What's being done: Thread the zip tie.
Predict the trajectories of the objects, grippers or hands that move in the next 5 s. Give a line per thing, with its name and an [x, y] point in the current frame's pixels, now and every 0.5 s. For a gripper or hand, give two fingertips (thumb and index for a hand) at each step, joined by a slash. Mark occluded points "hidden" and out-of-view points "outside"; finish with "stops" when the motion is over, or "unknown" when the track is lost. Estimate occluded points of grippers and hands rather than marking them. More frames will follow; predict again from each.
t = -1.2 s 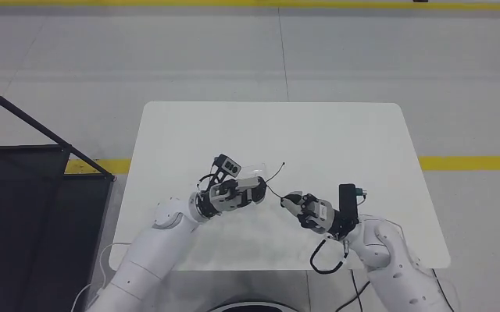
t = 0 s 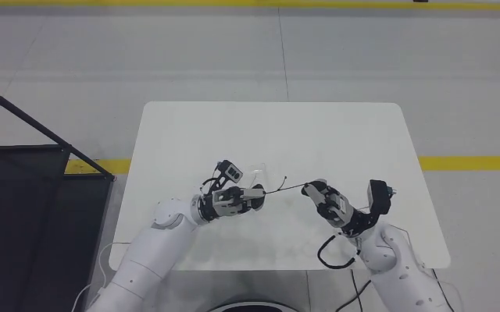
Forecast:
black zip tie: [279, 189] [290, 191] [293, 188] [284, 184] [270, 179] [257, 175] [254, 173] [252, 172] [253, 173] stops
hand on the left: [263, 192]/[263, 190] [267, 202]/[266, 199] [269, 205]/[268, 202] [253, 203]/[253, 200] [225, 200]/[227, 195] [198, 196]/[202, 190] [187, 194]/[191, 188] [180, 193]/[185, 185] [176, 192]/[180, 184] stops
hand on the right: [305, 186]/[305, 187] [316, 180]/[314, 183] [319, 178]/[317, 182] [309, 179]/[308, 182] [294, 181]/[294, 183] [278, 183]/[280, 184] [273, 181]/[275, 183] [270, 177]/[272, 181] [269, 177]/[271, 180] [271, 180]/[273, 183] [270, 174]/[275, 178]
robot's left gripper: [266, 192]/[266, 192] [268, 202]/[268, 202] [270, 205]/[270, 205] [269, 200]/[266, 197] [237, 195]/[201, 186] [203, 186]/[181, 200] [204, 190]/[184, 212] [184, 181]/[170, 221] stops
robot's right gripper: [306, 185]/[306, 185] [316, 179]/[316, 179] [326, 175]/[326, 175] [300, 187]/[300, 187] [279, 190]/[279, 190] [274, 182]/[274, 182] [272, 182]/[272, 182] [264, 172]/[264, 172] [271, 176]/[272, 176] [271, 179]/[271, 179] [270, 181]/[271, 182]

